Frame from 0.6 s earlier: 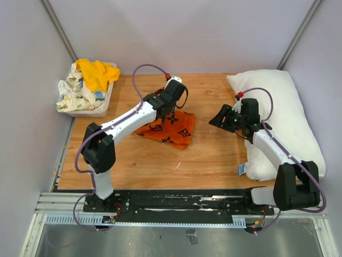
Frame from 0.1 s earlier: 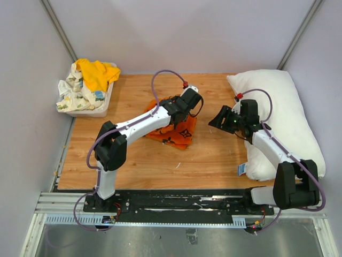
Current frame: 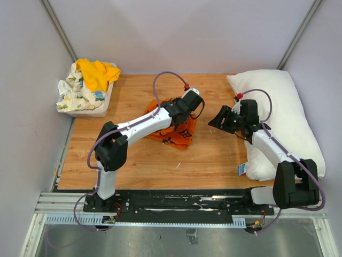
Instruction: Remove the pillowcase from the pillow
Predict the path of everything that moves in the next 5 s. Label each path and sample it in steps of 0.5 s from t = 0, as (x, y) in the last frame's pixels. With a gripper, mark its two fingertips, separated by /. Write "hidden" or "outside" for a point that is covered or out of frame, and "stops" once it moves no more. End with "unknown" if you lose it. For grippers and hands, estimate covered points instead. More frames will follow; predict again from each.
orange patterned pillowcase: (170, 123) (169, 124) (168, 125) (168, 125) (169, 125) (172, 126) (171, 126) (169, 126) (177, 125) (191, 124) (202, 125)
robot's left gripper: (178, 115)/(178, 115) (179, 123)/(184, 125) (185, 120)/(200, 128) (145, 101)/(161, 101) (141, 114)/(156, 112) (147, 132)/(162, 130) (149, 120)/(165, 120) (152, 111)/(158, 111) (156, 118)/(162, 118) (184, 108)/(191, 108) (209, 108)/(219, 111)
robot's right gripper: (209, 124)/(217, 127) (208, 125)/(216, 129) (207, 126)/(218, 129) (188, 126)/(201, 125) (159, 113)/(168, 111) (174, 113)/(180, 116) (175, 106)/(184, 108) (172, 118)/(178, 120) (180, 122)/(185, 125) (194, 128)/(200, 132) (199, 132)/(208, 136)

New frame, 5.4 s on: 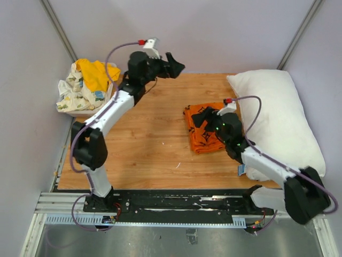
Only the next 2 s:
orange patterned pillowcase: (208, 127) (211, 126) (216, 123) stops
robot's left gripper: (173, 66)/(187, 68) (147, 107)/(162, 107) (145, 102)/(160, 102) (140, 98)/(156, 97) (118, 92)/(136, 89)
robot's right gripper: (192, 115)/(205, 118) (187, 116)/(197, 118) (197, 108)/(206, 110) (205, 104)/(215, 107) (219, 84)/(234, 86)

